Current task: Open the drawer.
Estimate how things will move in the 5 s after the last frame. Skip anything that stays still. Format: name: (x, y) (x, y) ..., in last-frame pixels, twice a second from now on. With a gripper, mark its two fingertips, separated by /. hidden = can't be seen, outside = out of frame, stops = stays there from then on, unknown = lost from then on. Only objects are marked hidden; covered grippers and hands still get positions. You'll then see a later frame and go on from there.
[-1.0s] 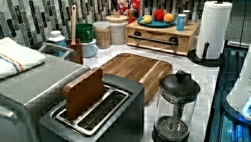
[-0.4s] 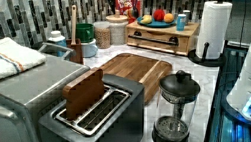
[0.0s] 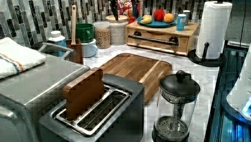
robot gripper: (117, 21)/(135, 17) (124, 27)/(136, 20) (135, 26)/(142, 20) (140, 27)/(147, 22) (145, 29)/(153, 24) (144, 35)/(152, 29) (142, 42)/(150, 36) (140, 39)/(148, 32) (140, 39)/(147, 33) (142, 44)/(150, 38) (144, 49)/(151, 42)

